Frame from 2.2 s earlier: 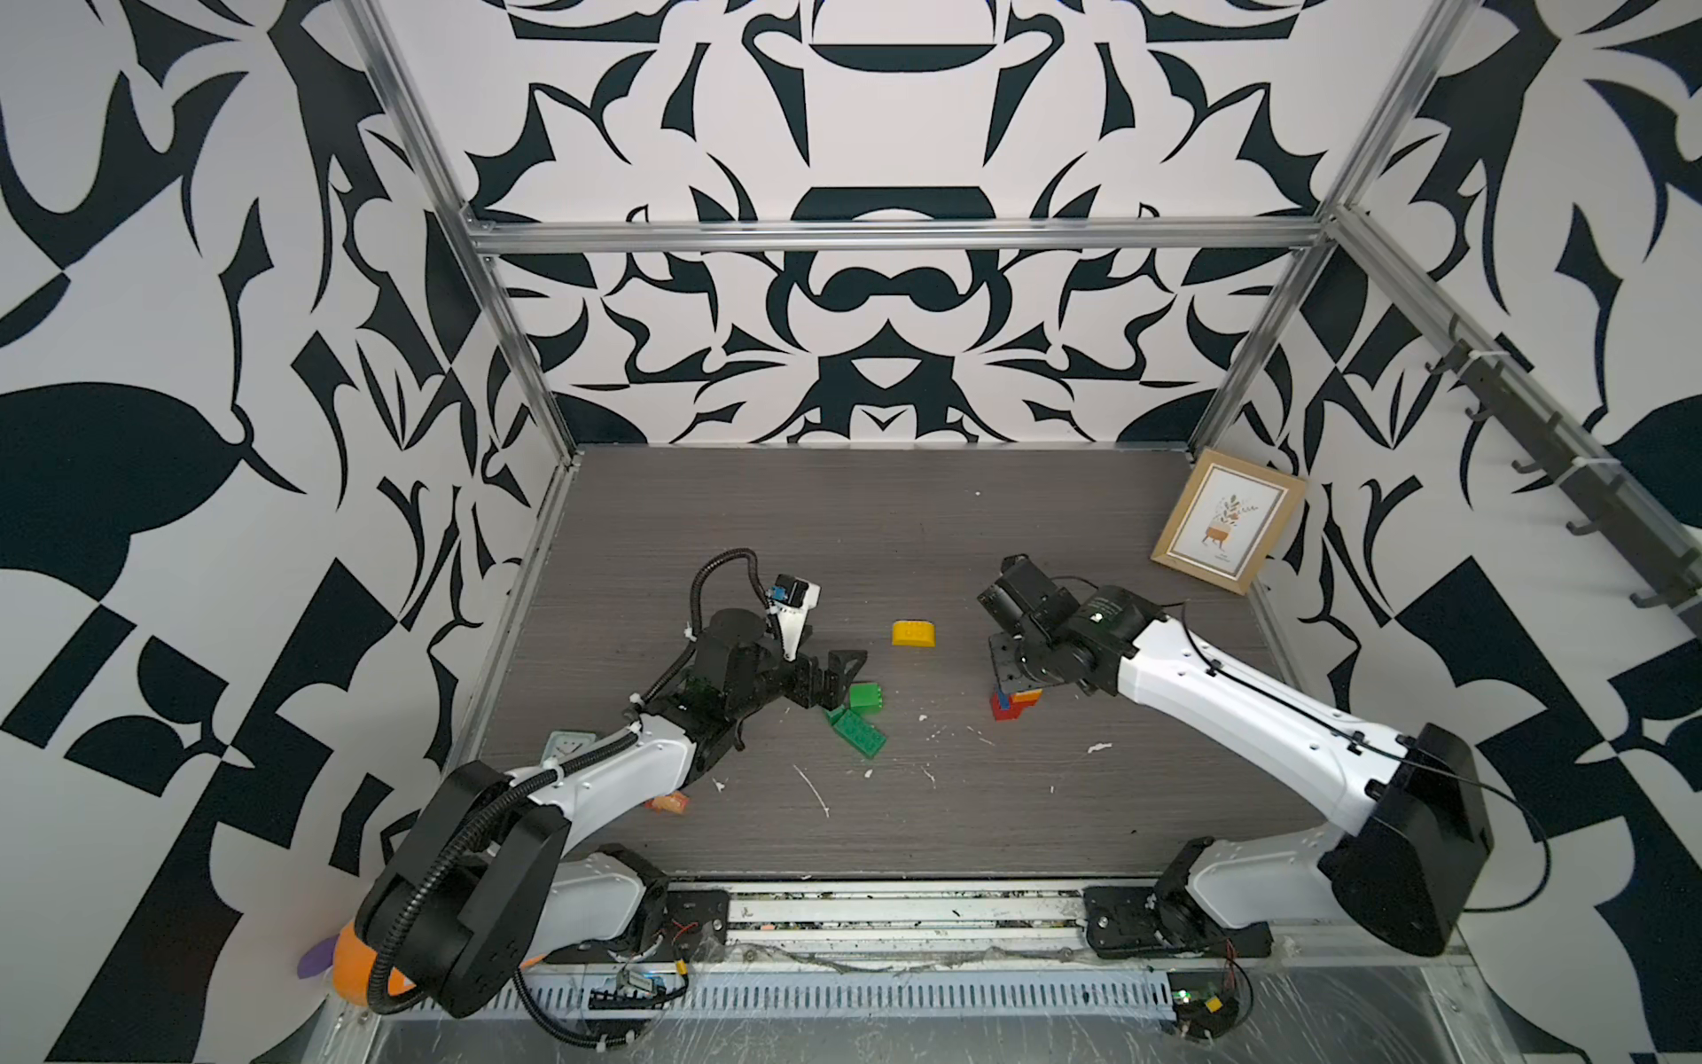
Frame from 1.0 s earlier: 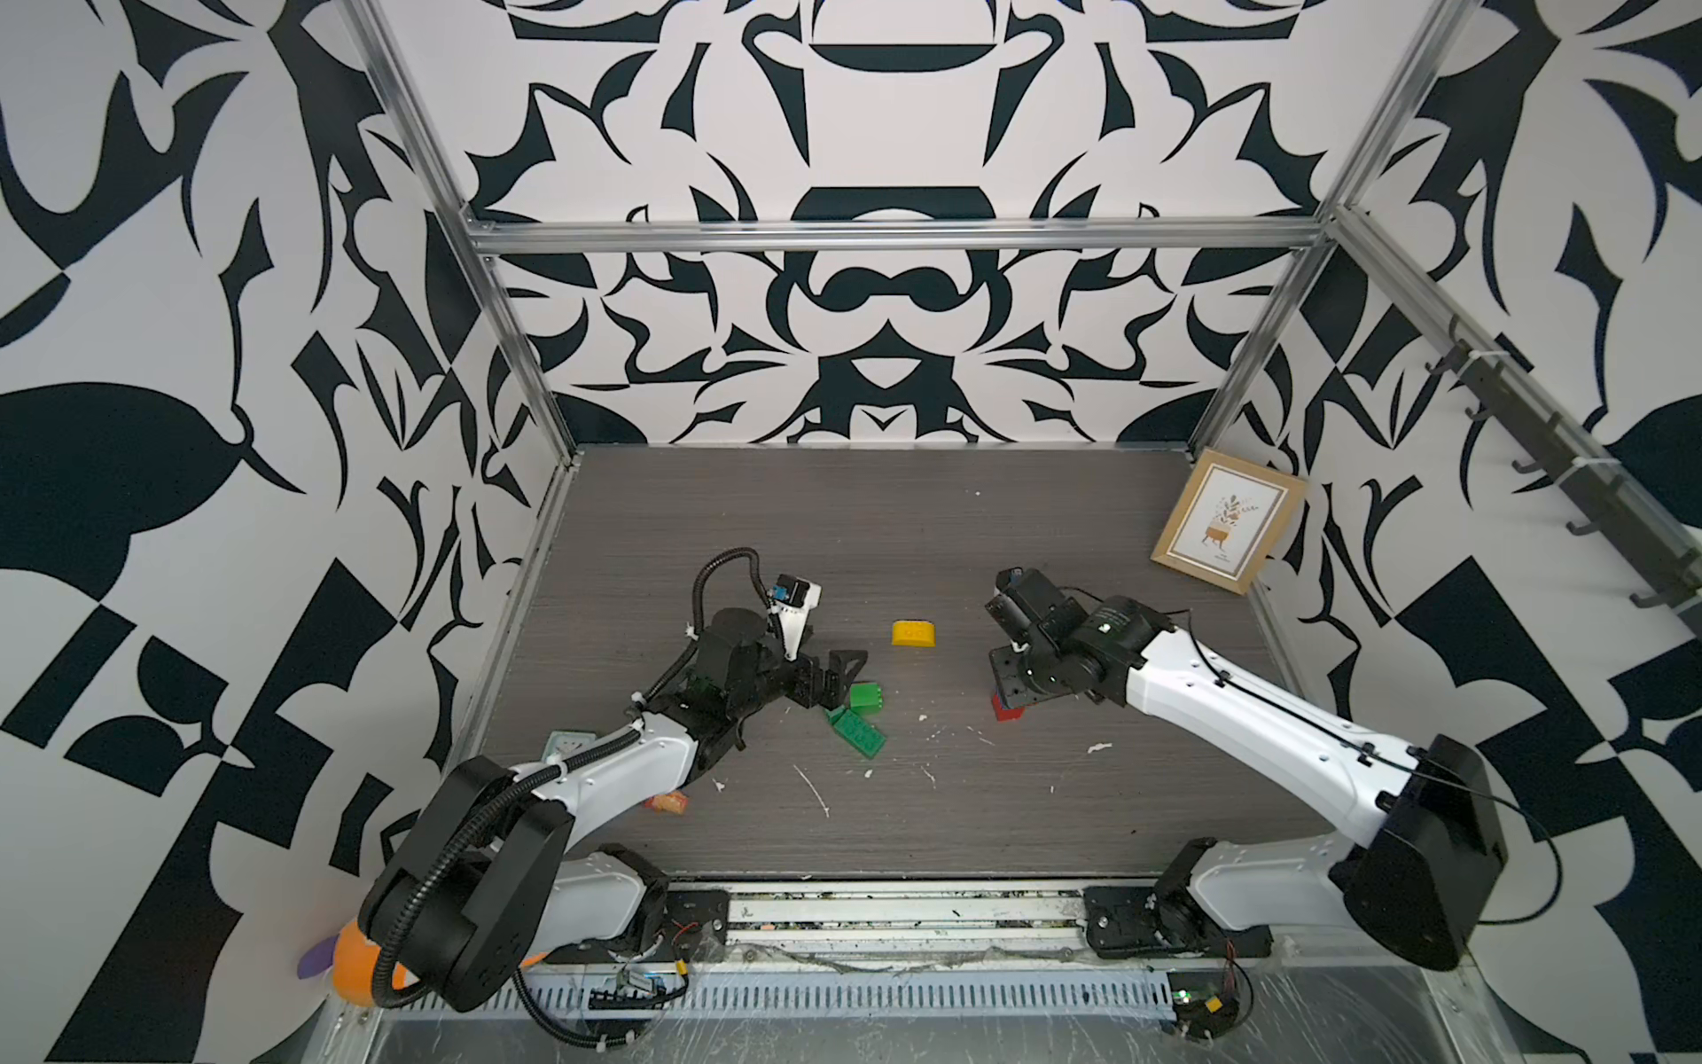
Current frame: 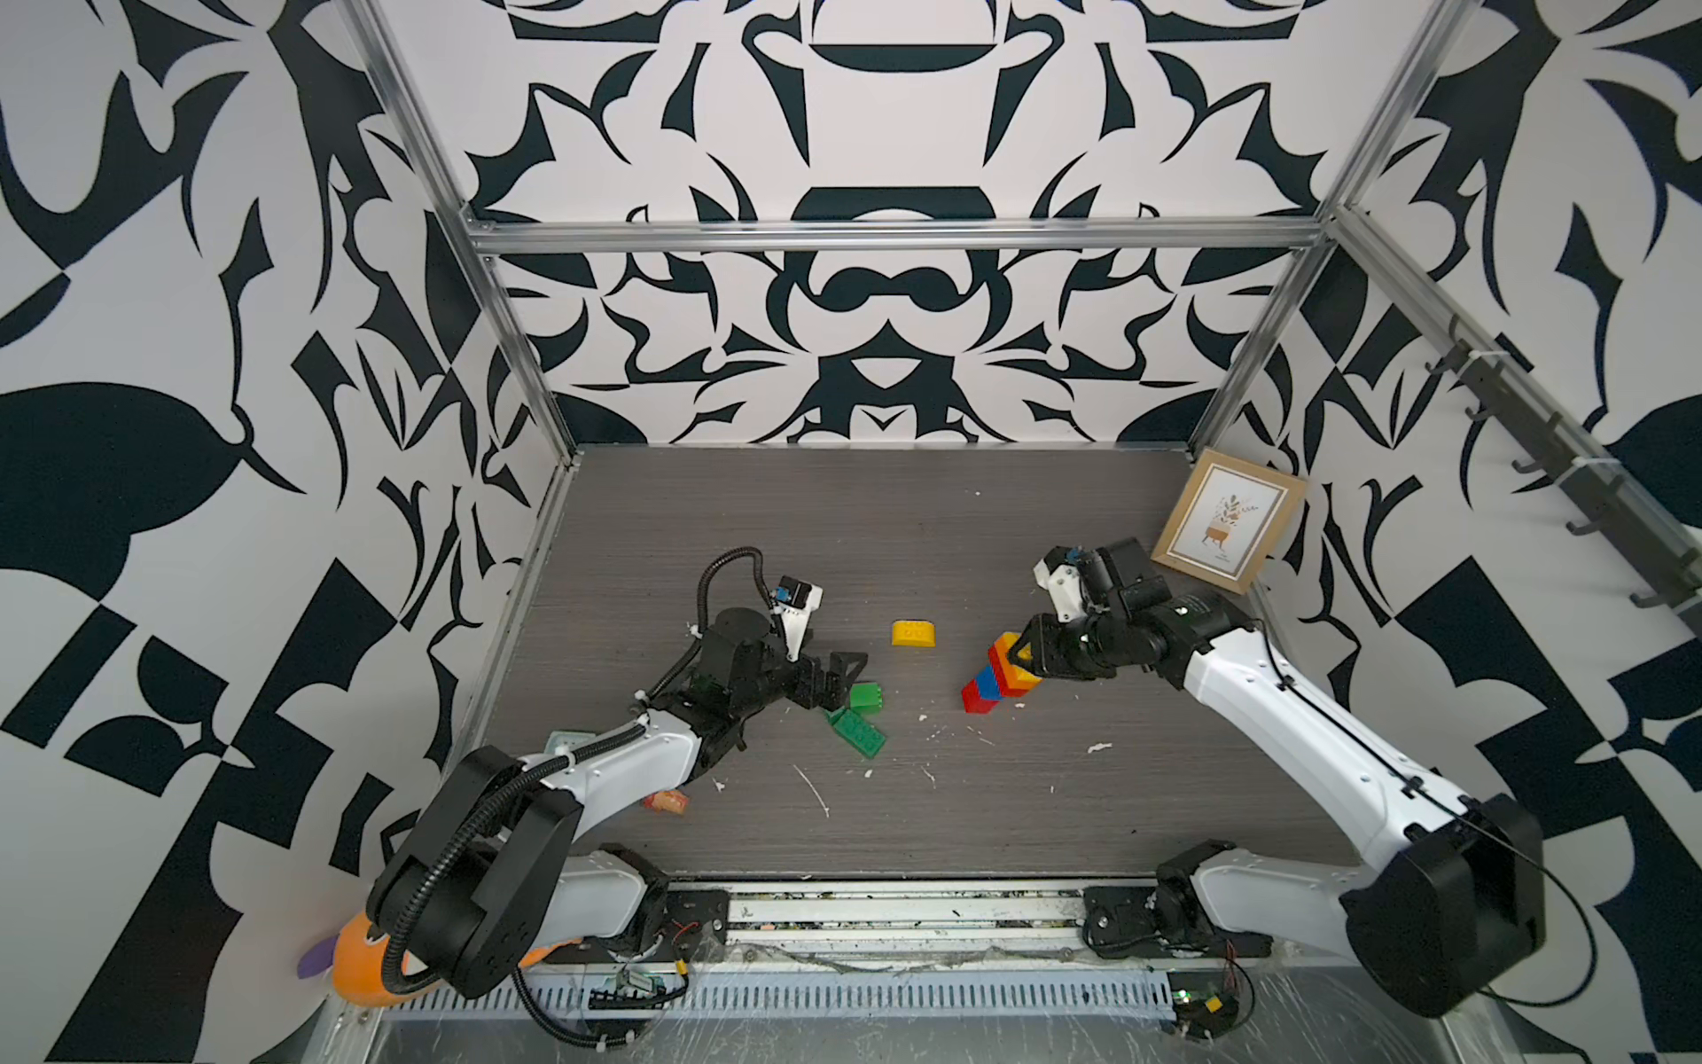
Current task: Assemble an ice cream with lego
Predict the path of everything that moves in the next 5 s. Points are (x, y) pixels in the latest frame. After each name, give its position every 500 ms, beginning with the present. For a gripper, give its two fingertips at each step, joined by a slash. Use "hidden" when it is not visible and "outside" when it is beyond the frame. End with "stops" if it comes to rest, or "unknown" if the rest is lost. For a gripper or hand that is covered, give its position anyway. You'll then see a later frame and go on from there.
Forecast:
multicolored lego stack: (1003, 673) (997, 686) (991, 700) (989, 702) (986, 702) (982, 702) (988, 699) (1000, 688) (1008, 677) (1013, 670) (1019, 666)
robot's right gripper: (1009, 657)/(1027, 659) (1015, 665)/(1031, 670) (1038, 660)/(1069, 672) (1010, 719)/(1046, 732) (990, 708)/(1026, 721) (974, 650)/(1009, 657) (915, 715)/(952, 709) (937, 697)/(974, 693) (961, 678)/(998, 678) (954, 685)/(989, 682) (944, 670)/(977, 666)

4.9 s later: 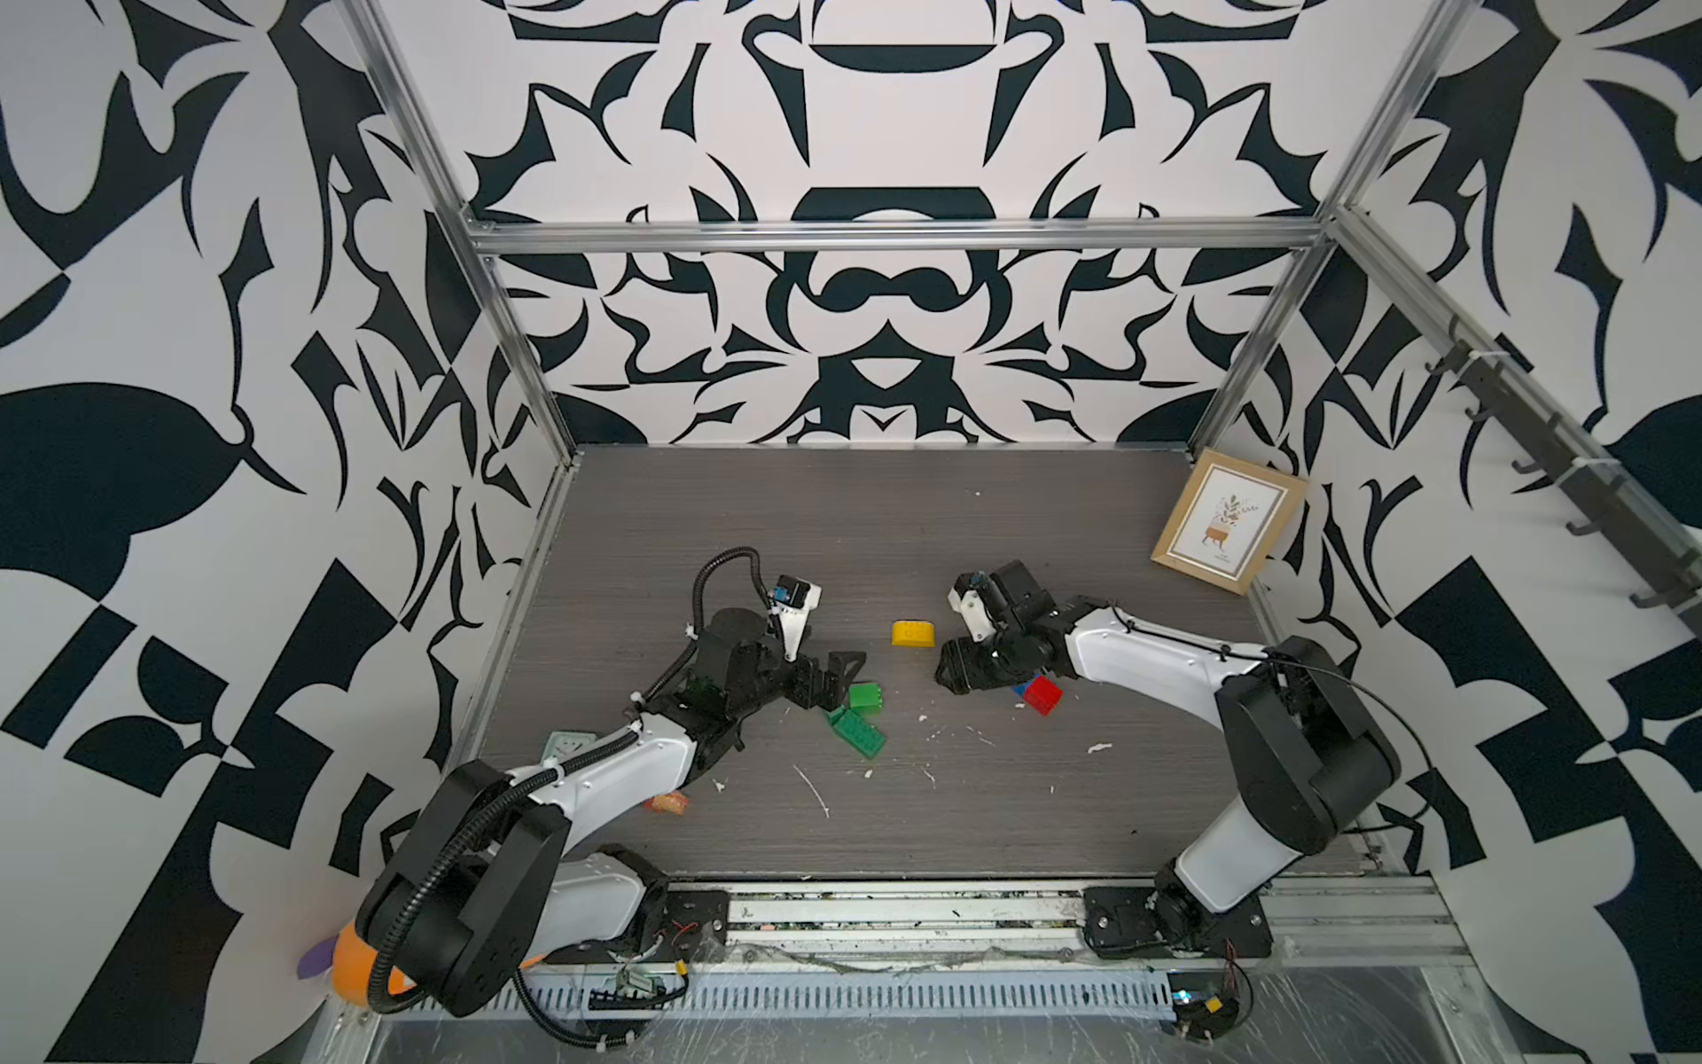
small green brick: (864, 697) (864, 697) (864, 697) hidden (872, 697) hidden hidden (891, 694) (894, 696) hidden (907, 697)
robot's left gripper: (811, 630)/(862, 654) (799, 618)/(853, 642) (751, 604)/(815, 618) (741, 613)/(805, 626) (751, 615)/(814, 631) (757, 619)/(819, 636) (765, 624)/(825, 642) stops
robot's right gripper: (939, 675)/(973, 670) (967, 647)/(1001, 644) (898, 685)/(933, 666) (842, 697)/(878, 671) (901, 708)/(942, 682) (881, 699)/(926, 684) (868, 701)/(908, 692) (870, 679)/(900, 671) (872, 691)/(903, 678) (881, 694)/(897, 685) (907, 692)/(923, 682)

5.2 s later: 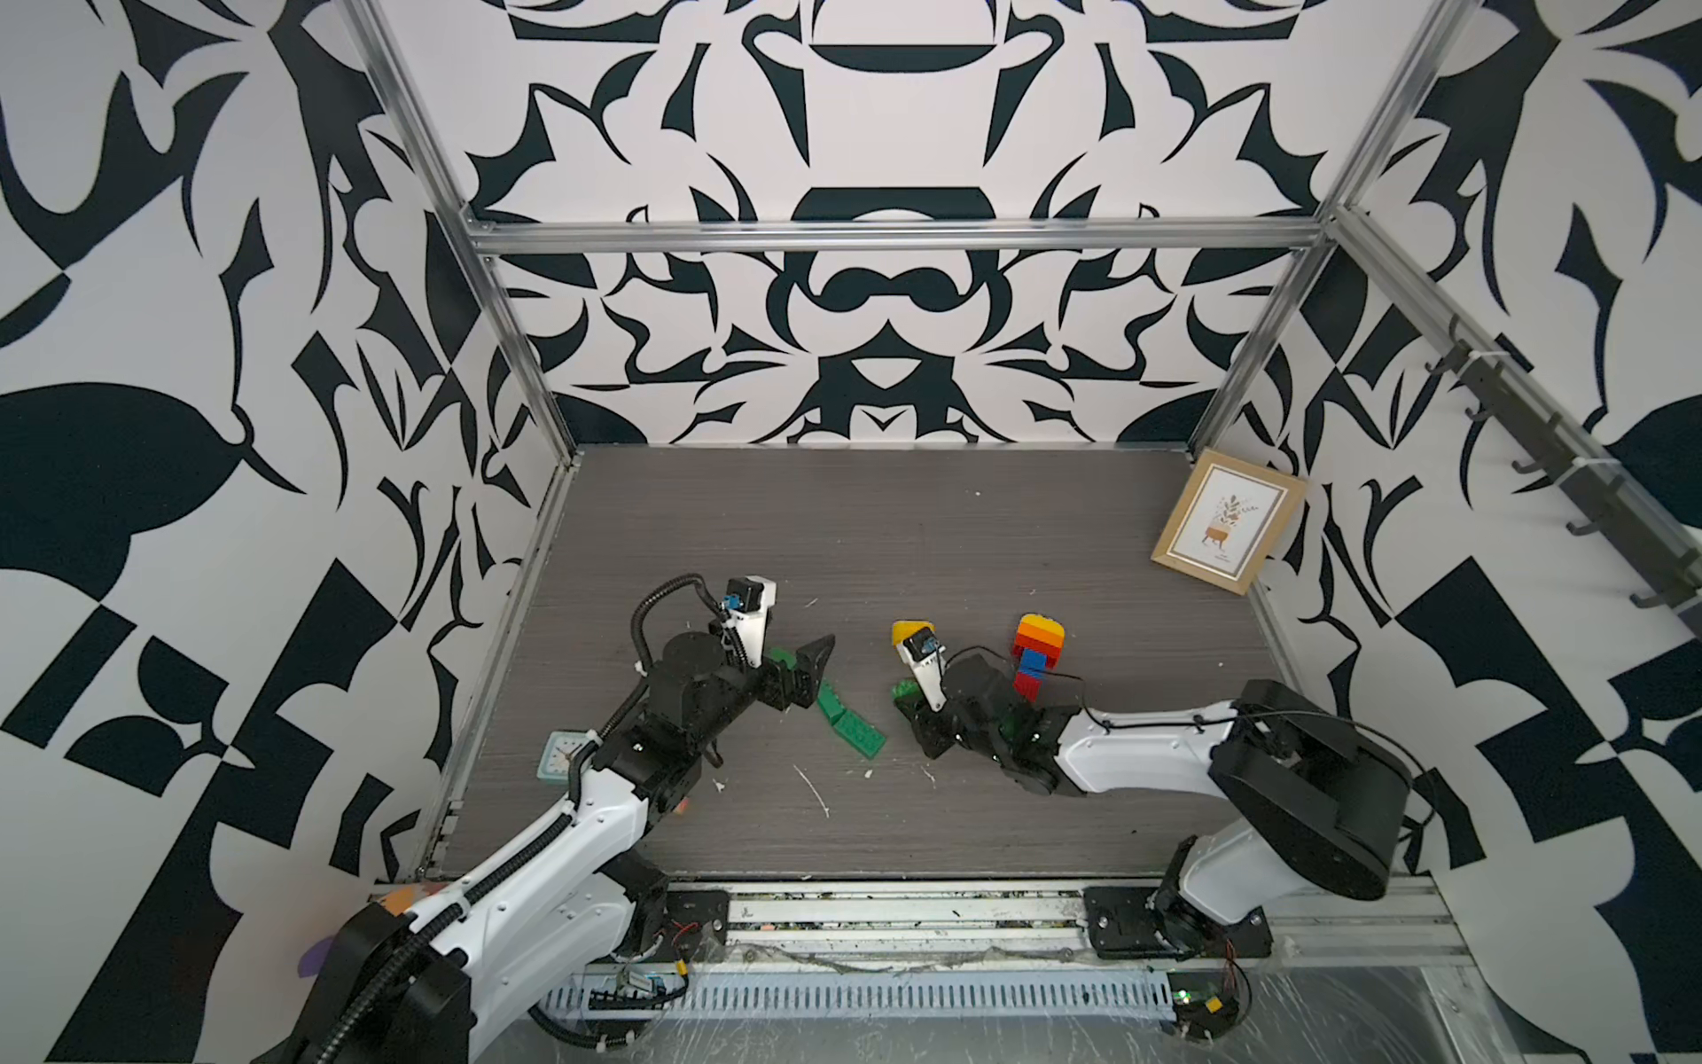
robot's left gripper: (773, 616)/(832, 639) (780, 621)/(837, 645) (780, 621)/(837, 644) (750, 619)/(813, 632) (659, 624)/(719, 604) (663, 636)/(720, 613) (662, 638)/(718, 614) stops
robot's right gripper: (897, 704)/(912, 693) (888, 699)/(901, 687) (900, 718)/(924, 696) (862, 661)/(890, 635) (795, 668)/(817, 636) (775, 680)/(797, 647) (774, 678)/(790, 656) stops

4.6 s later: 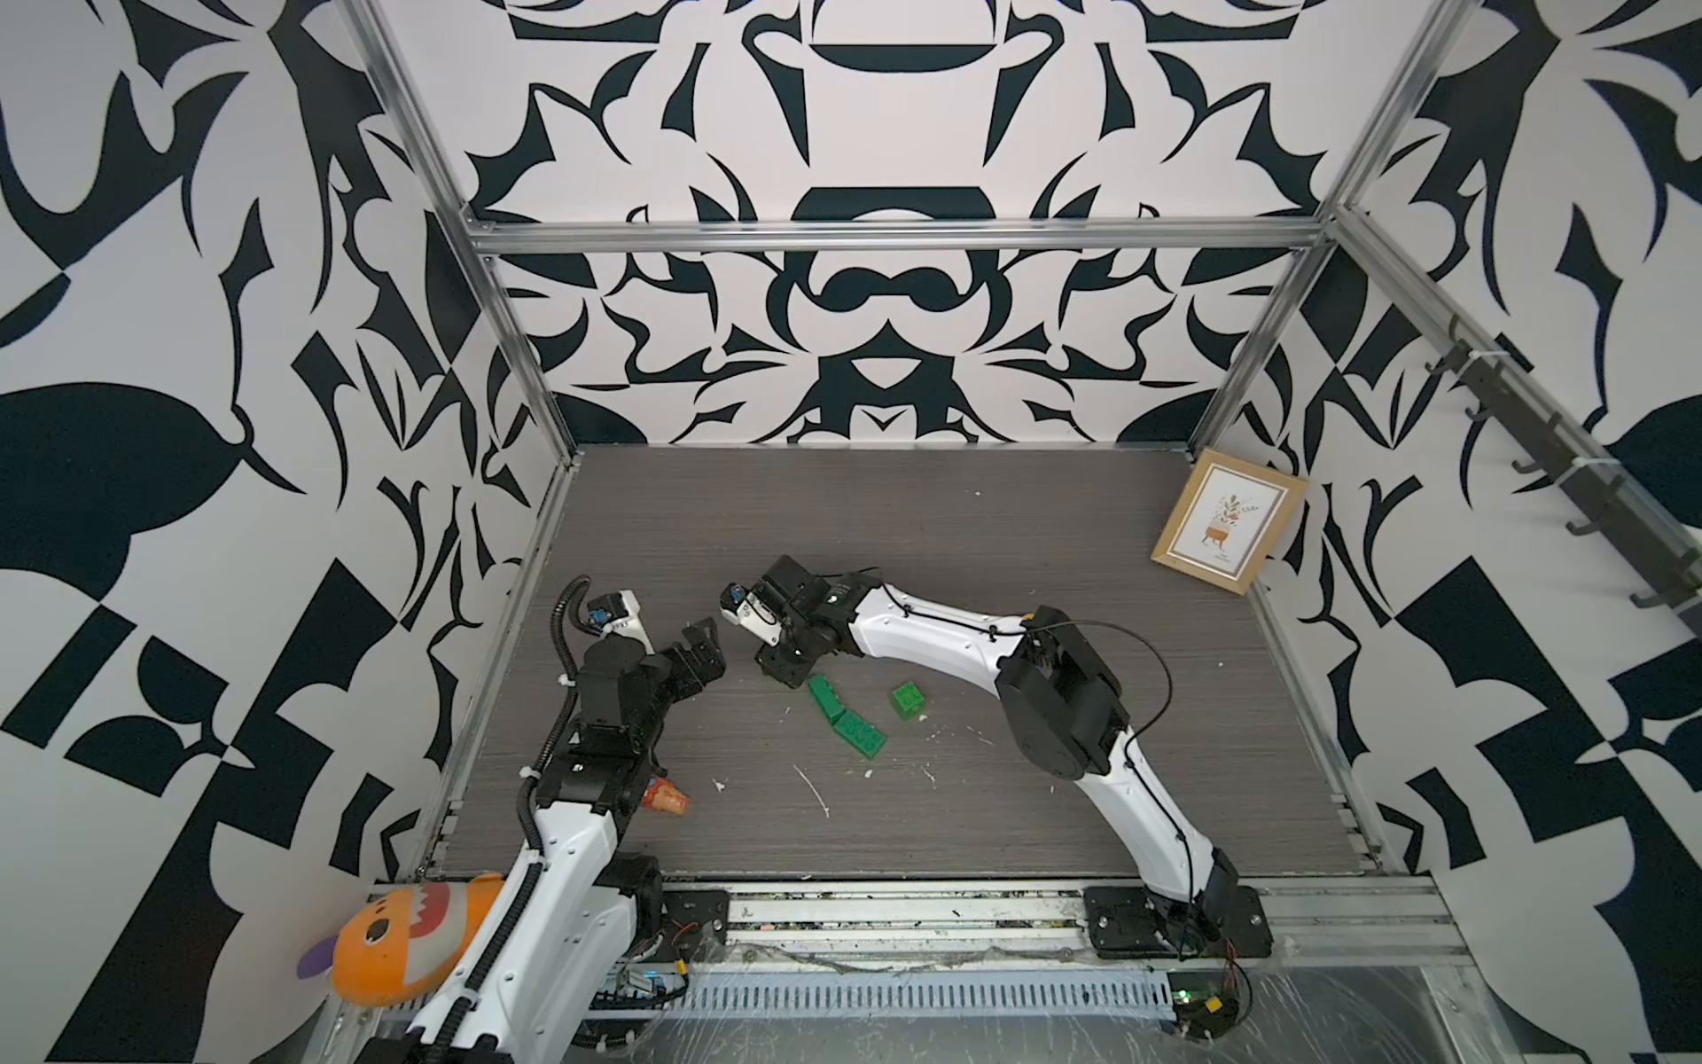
small green brick: hidden hidden (916, 661) (947, 691) stops
robot's left gripper: (651, 649)/(710, 623) (659, 647)/(717, 623) (712, 624)/(763, 617) stops
robot's right gripper: (765, 673)/(778, 652) (783, 669)/(794, 653) (908, 664)/(924, 651) (932, 698)/(949, 687) (925, 695)/(942, 684) (926, 702)/(954, 685) (912, 603)/(947, 587) (936, 684)/(966, 665) (923, 692)/(952, 674) (918, 692)/(941, 677) (922, 693)/(937, 684)

